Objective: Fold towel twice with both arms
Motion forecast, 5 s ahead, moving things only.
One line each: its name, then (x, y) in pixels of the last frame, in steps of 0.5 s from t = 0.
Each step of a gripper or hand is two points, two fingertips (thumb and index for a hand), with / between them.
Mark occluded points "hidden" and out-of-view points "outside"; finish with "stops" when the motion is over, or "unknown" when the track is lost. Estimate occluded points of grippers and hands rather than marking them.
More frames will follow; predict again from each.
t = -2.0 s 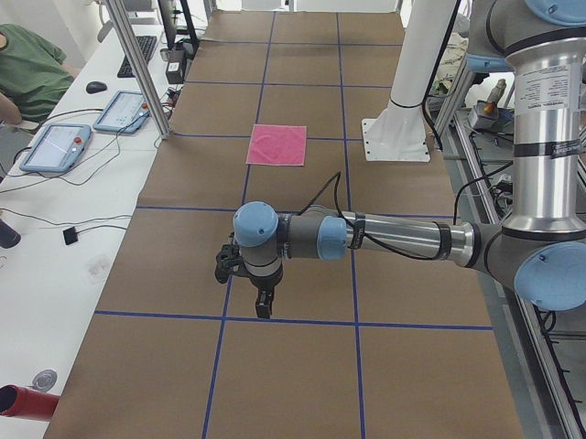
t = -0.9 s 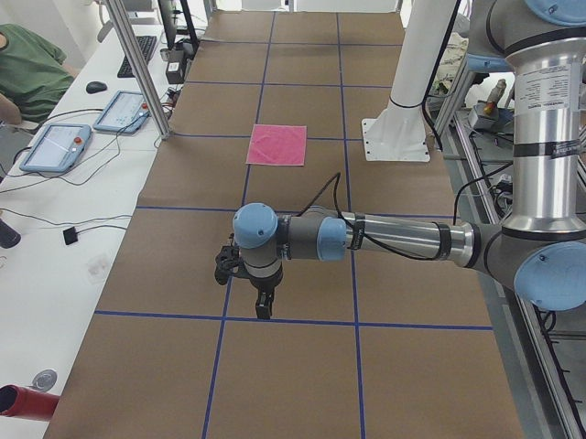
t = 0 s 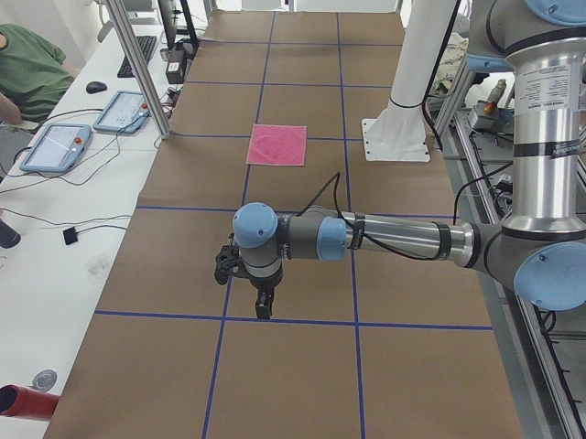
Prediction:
robot's left gripper: (267, 312)/(273, 280) (263, 308)/(270, 276) (251, 297)/(259, 266) (232, 270)/(242, 240) (227, 218)/(235, 193) (252, 179)/(258, 158) (273, 168)/(274, 147) (284, 162)/(281, 142) (293, 166)/(289, 146) (295, 166)/(292, 148) (297, 165)/(295, 150)
robot's right gripper: (290, 5)/outside (289, 5)/outside (287, 4)/outside (277, 0)/outside (266, 13)/(268, 6) (263, 34)/(267, 28) (267, 54)/(270, 50) (271, 62)/(274, 59) (275, 67)/(278, 64) stops

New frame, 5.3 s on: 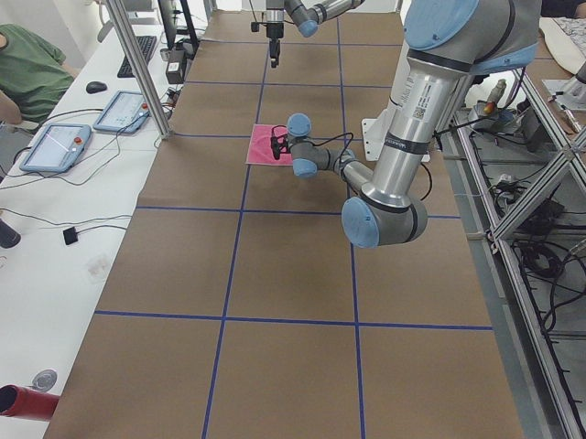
robot's left gripper: (299, 165)/(297, 150) (301, 164)/(299, 149) (301, 164)/(299, 150) (301, 166)/(299, 152) (302, 166)/(299, 153) (301, 163)/(300, 156) (301, 158)/(301, 158) (303, 151)/(303, 151) (300, 145)/(300, 145) (290, 150)/(290, 150) (286, 154)/(286, 154)
robot's right gripper: (276, 68)/(279, 65) (276, 68)/(279, 65) (276, 68)/(279, 65) (276, 68)/(279, 65) (276, 68)/(278, 65) (276, 68)/(278, 65) (276, 68)/(279, 65) (277, 71)/(281, 68) (283, 87)/(288, 84) (288, 97)/(292, 93) (289, 105)/(294, 100)

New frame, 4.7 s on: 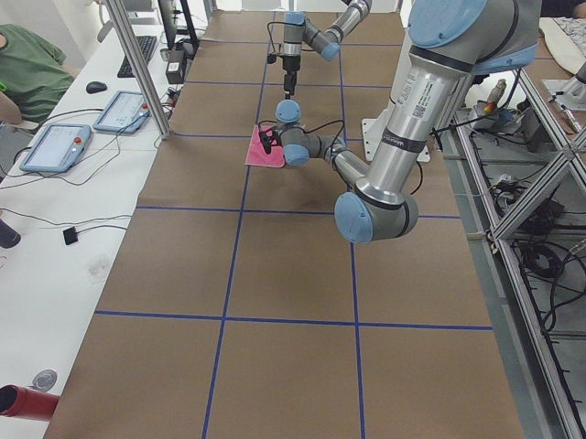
robot's left gripper: (287, 153)/(287, 153) (286, 154)/(286, 154) (286, 154)/(286, 153) (286, 153)/(286, 153) (286, 153)/(286, 153) (286, 153)/(286, 153) (286, 154)/(286, 154) (286, 154)/(286, 154) (285, 154)/(285, 154) (281, 152)/(281, 152) (271, 150)/(271, 150)
robot's right gripper: (289, 99)/(293, 95) (289, 109)/(296, 104) (291, 116)/(303, 113) (295, 123)/(308, 120) (298, 126)/(312, 122) (300, 128)/(312, 125) (301, 129)/(310, 126) (305, 129)/(306, 128) (302, 126)/(302, 126) (292, 122)/(292, 122) (280, 125)/(280, 125)

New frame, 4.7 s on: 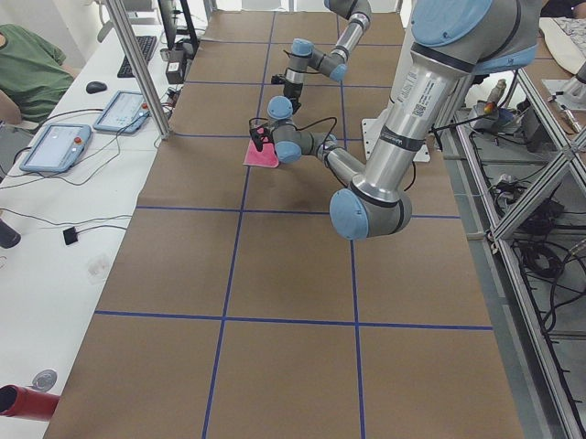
robot's left gripper: (278, 151)/(278, 151) (268, 152)/(268, 152) (265, 153)/(265, 152) (259, 153)/(259, 153) (256, 155)/(256, 155) (255, 153)/(255, 153) (255, 154)/(255, 154) (255, 156)/(254, 152) (259, 160)/(250, 143) (253, 154)/(244, 137) (240, 156)/(232, 137)
robot's right gripper: (287, 123)/(287, 123) (276, 123)/(276, 123) (271, 119)/(271, 119) (269, 120)/(269, 120) (266, 119)/(266, 119) (264, 120)/(264, 120) (264, 120)/(264, 120) (261, 121)/(262, 121) (253, 117)/(266, 116) (257, 116)/(271, 114) (264, 118)/(277, 114)

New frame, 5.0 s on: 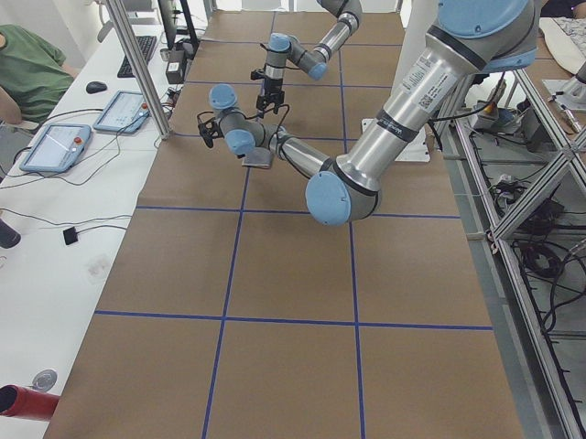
pink and grey towel: (260, 147) (260, 147) (260, 147) (260, 147) (264, 146) (276, 145) (288, 145) (291, 148) (294, 152) stops
hand on the left: outside outside outside outside outside outside (9, 56)/(14, 61) (23, 58)/(29, 63) (38, 59)/(44, 64) outside outside
hand on the right: outside outside outside outside outside outside outside outside (35, 43)/(31, 47) (37, 38)/(33, 38) (39, 33)/(36, 28)
robot's left gripper: (241, 155)/(232, 137) (239, 157)/(230, 138) (239, 159)/(230, 140) (239, 159)/(230, 141) (238, 160)/(229, 141) (237, 160)/(228, 141) (237, 165)/(228, 146) (239, 170)/(229, 151) (239, 171)/(230, 152) (239, 169)/(231, 150) (254, 158)/(247, 138)
robot's right gripper: (263, 118)/(276, 114) (269, 124)/(281, 119) (271, 127)/(280, 122) (274, 127)/(277, 126) (278, 122)/(278, 122) (292, 111)/(292, 111) (313, 130)/(314, 130) (310, 146)/(310, 146) (307, 148)/(310, 147) (299, 140)/(308, 136) (278, 106)/(287, 103)

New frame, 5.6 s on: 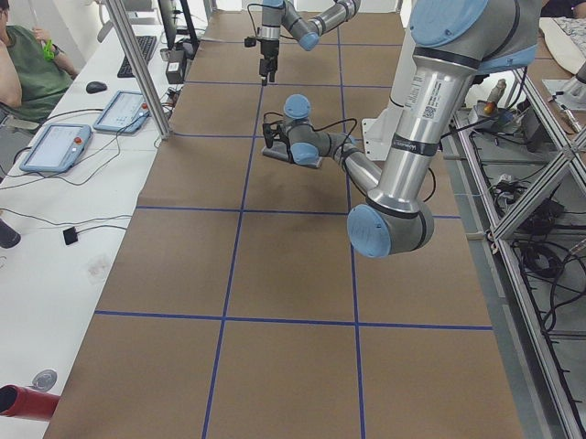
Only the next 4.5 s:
pink and grey towel: (294, 152) (294, 152) (294, 152) (294, 152) (294, 152) (294, 150) (293, 149) (285, 147) (276, 146) (269, 148)
hand on the left: outside outside (47, 43)/(54, 47) (49, 49)/(55, 53) (50, 55)/(57, 59) (50, 77)/(56, 80) (50, 99)/(56, 101) (48, 111)/(53, 113) (46, 117)/(51, 120) (46, 117)/(51, 120)
hand on the right: (36, 35)/(33, 30) (37, 19)/(34, 14) (38, 8)/(36, 2) (40, 8)/(41, 1) (42, 9)/(47, 1) (44, 8)/(48, 1) stops
robot's left gripper: (289, 159)/(285, 139) (305, 165)/(302, 145) (310, 169)/(307, 152) (311, 169)/(309, 155) (314, 168)/(312, 158) (313, 163)/(313, 161) (313, 148)/(313, 148) (302, 128)/(302, 128) (278, 133)/(278, 133) (267, 135)/(267, 135)

